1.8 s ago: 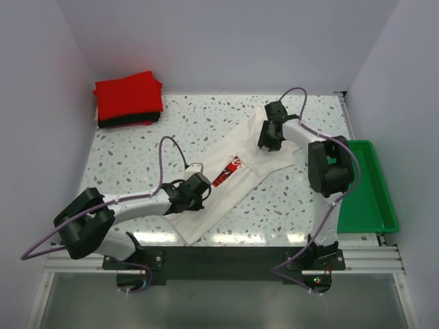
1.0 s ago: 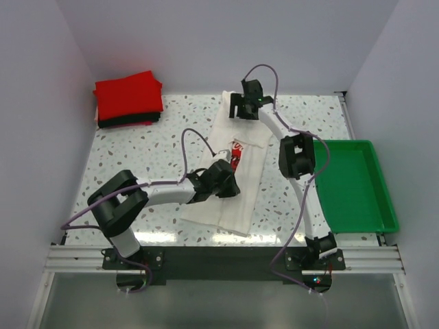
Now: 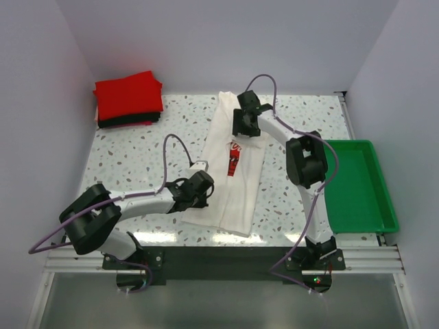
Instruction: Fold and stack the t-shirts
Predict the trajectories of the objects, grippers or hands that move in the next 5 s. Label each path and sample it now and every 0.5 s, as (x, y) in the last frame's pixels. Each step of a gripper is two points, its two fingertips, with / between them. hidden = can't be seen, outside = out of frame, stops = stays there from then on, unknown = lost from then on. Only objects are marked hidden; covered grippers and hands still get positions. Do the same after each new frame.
white t-shirt with red print: (232, 167) (237, 157) (237, 157) (237, 157) (237, 157) (237, 157) (237, 157) (236, 164) (236, 154) (236, 144) (236, 140)
robot's left gripper: (203, 201)/(204, 201) (216, 198)/(218, 198) (208, 192)/(213, 192) (199, 204)/(207, 203) (196, 211)/(205, 210) (194, 214)/(204, 213) (200, 216)/(203, 215) (202, 227)/(202, 227) (205, 199)/(205, 199) (212, 159)/(212, 159) (212, 147)/(212, 147)
robot's right gripper: (236, 134)/(249, 135) (231, 123)/(247, 124) (241, 126)/(259, 128) (260, 195)/(271, 198) (259, 212)/(269, 216) (258, 218)/(267, 222) (260, 225)/(263, 226) (268, 229)/(268, 229) (264, 197)/(264, 197) (259, 162)/(259, 162) (260, 151)/(260, 151)

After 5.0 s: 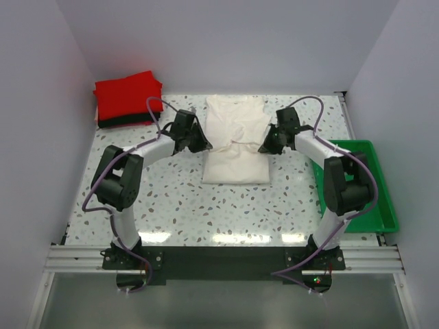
white t-shirt with red print: (236, 140) (235, 137) (235, 137) (235, 138) (235, 138) (235, 141) (235, 158) (235, 161) (235, 161) (226, 164) (225, 165)
robot's left gripper: (211, 146)/(211, 146) (206, 137)/(210, 134) (198, 132)/(201, 130) (220, 135)/(220, 135) (210, 136)/(210, 136) (208, 143)/(208, 143) (196, 168)/(196, 168) (190, 167)/(192, 165) (187, 181)/(192, 179) (178, 190)/(184, 187) (174, 198)/(183, 193)
robot's right gripper: (260, 150)/(260, 150) (262, 142)/(264, 143) (262, 133)/(271, 138) (238, 136)/(245, 138) (247, 135)/(254, 137) (250, 139)/(257, 141) (253, 163)/(260, 164) (258, 163)/(266, 165) (237, 164)/(246, 164) (223, 166)/(231, 164) (220, 170)/(232, 167)

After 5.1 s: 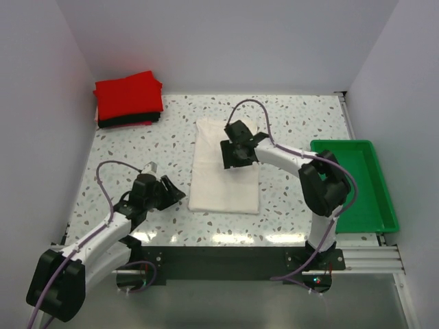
white t-shirt with red print: (226, 166) (226, 166) (226, 166) (226, 166) (226, 168) (229, 174) (230, 166) (229, 153) (226, 141) stops
robot's left gripper: (176, 199)/(184, 194) (183, 208)/(192, 204) (187, 208)/(193, 206) (189, 208)/(194, 206) (194, 211)/(194, 211) (198, 217)/(198, 217) (201, 187)/(201, 187) (199, 138)/(199, 138) (192, 121)/(202, 114) (188, 131)/(198, 124) (190, 139)/(202, 133)
robot's right gripper: (226, 167)/(238, 165) (253, 193)/(265, 195) (253, 208)/(262, 212) (252, 210)/(258, 214) (255, 210)/(255, 210) (262, 213)/(262, 213) (261, 188)/(261, 188) (262, 139)/(262, 139) (253, 111)/(263, 117) (250, 130)/(262, 133) (251, 140)/(263, 142)

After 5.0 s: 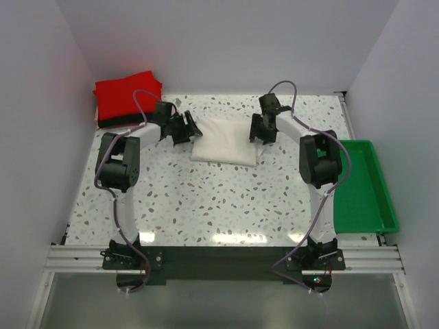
white t-shirt with red print: (226, 141) (226, 141) (222, 138) (194, 116) (171, 99) (160, 91) (152, 81) (146, 75) (140, 74) (132, 80) (132, 92)
robot's left gripper: (191, 140)/(202, 134) (197, 139)/(206, 135) (202, 133)/(202, 133) (175, 97)/(175, 96) (148, 82)/(148, 82) (142, 74)/(142, 74) (133, 63)/(134, 63) (123, 60)/(123, 60) (116, 60)/(116, 59) (93, 75)/(107, 70) (93, 83)/(112, 71)
robot's right gripper: (251, 140)/(263, 143) (250, 140)/(261, 142) (249, 141)/(262, 145) (253, 164)/(266, 168) (253, 167)/(266, 169) (253, 170)/(266, 172) (252, 171)/(265, 172) (253, 171)/(266, 172) (253, 172)/(265, 173) (252, 175)/(265, 176) (253, 171)/(267, 172)

